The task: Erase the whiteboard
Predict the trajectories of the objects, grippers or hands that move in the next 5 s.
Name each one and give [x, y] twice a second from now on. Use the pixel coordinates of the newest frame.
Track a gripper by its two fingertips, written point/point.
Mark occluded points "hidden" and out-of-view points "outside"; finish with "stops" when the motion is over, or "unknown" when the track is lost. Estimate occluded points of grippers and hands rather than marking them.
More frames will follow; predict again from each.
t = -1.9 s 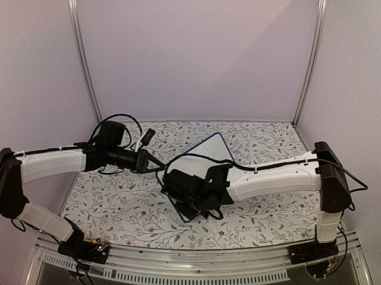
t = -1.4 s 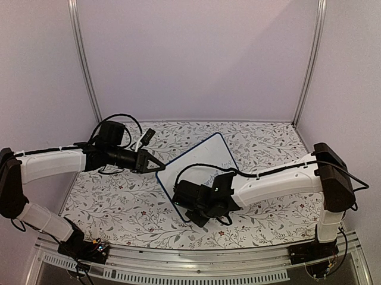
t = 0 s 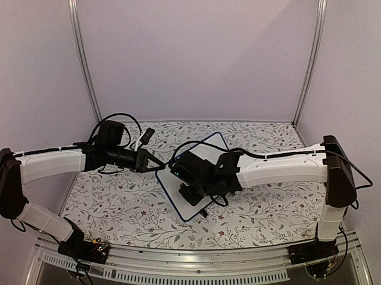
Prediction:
red and black eraser: [188, 191] [197, 199] [198, 197] [196, 192] [198, 193] [202, 199] [196, 196] [199, 202] [187, 193] [197, 209] [193, 209]
robot's right gripper: [188, 190]/[192, 186] [196, 199]/[200, 195] [198, 202]/[202, 198] [190, 184]/[194, 180] [197, 195]/[201, 191] [205, 205]/[209, 201] [189, 194]/[193, 190] [203, 208]/[207, 204] [182, 194]/[186, 189] [196, 212]/[200, 207] [177, 197]/[181, 192]

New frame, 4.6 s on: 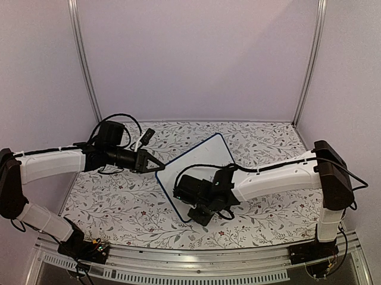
red and black eraser: [199, 211] [192, 209] [184, 206] [185, 202] [188, 198] [190, 194] [200, 197] [206, 197] [203, 186] [205, 189] [208, 190]
robot's right gripper: [198, 213]/[202, 208] [174, 194]/[178, 189] [179, 203]/[183, 198] [192, 215]/[196, 210] [192, 202]/[195, 197] [189, 193]/[193, 188] [194, 187]/[198, 182] [208, 204]/[212, 199] [201, 188]/[205, 184] [205, 193]/[209, 188] [206, 195]/[211, 190]

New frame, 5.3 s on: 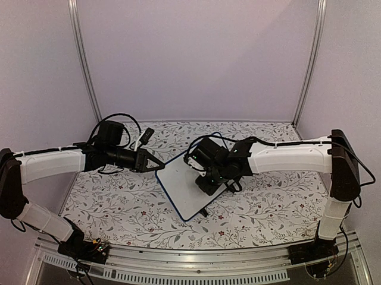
red and black eraser: [205, 182] [212, 190] [209, 183] [210, 184] [214, 189] [216, 189] [210, 177] [219, 191] [215, 185] [216, 185] [223, 186]
robot's right gripper: [203, 184]/[207, 180] [212, 195]/[216, 191] [205, 183]/[209, 179] [206, 184]/[211, 180] [211, 191]/[215, 187] [216, 196]/[220, 192] [206, 176]/[211, 172] [218, 194]/[222, 190] [207, 176]/[212, 172] [216, 190]/[220, 186] [216, 184]/[220, 180]

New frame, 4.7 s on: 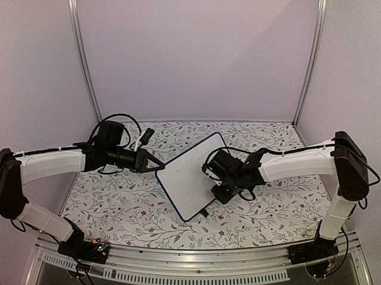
red and black eraser: [220, 191] [224, 182] [229, 173] [232, 167] [231, 174] [225, 178] [217, 176] [215, 178] [218, 182] [219, 184] [213, 172]
robot's left gripper: [164, 167]/[164, 167] [164, 167]/[165, 167] [156, 159]/[166, 156] [168, 147]/[183, 144] [174, 153]/[184, 151] [179, 157]/[185, 156] [183, 160]/[185, 160] stops
robot's right gripper: [218, 194]/[222, 190] [220, 167]/[224, 164] [228, 163]/[234, 160] [230, 169]/[236, 166] [227, 176]/[233, 173] [223, 181]/[228, 178] [212, 177]/[217, 174] [213, 179]/[217, 176] [217, 185]/[222, 182] [218, 186]/[223, 183] [212, 174]/[217, 171]

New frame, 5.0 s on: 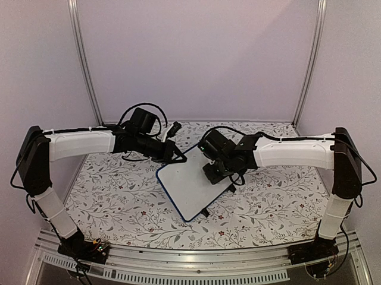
red and black eraser: [213, 172] [214, 172] [215, 173] [223, 184] [223, 181] [225, 181] [226, 182] [223, 178] [228, 185] [225, 180] [229, 183]
robot's right gripper: [211, 173]/[217, 170] [223, 187]/[227, 184] [213, 175]/[218, 172] [224, 190]/[228, 187] [222, 185]/[227, 182] [222, 179]/[227, 176] [227, 187]/[232, 184] [221, 179]/[226, 176] [227, 189]/[232, 186] [217, 169]/[222, 166] [229, 185]/[234, 182]

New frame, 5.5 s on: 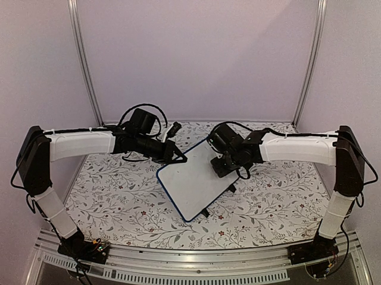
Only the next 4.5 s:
red and black eraser: [221, 166] [232, 182] [223, 164] [232, 178] [228, 172] [228, 172] [230, 174] [226, 167] [230, 177] [227, 174]
robot's right gripper: [219, 167]/[224, 164] [231, 183]/[236, 180] [221, 163]/[226, 161] [231, 178]/[236, 175] [222, 164]/[227, 162] [229, 178]/[234, 175] [224, 169]/[229, 167] [222, 167]/[226, 164] [229, 180]/[234, 177] [222, 173]/[227, 170]

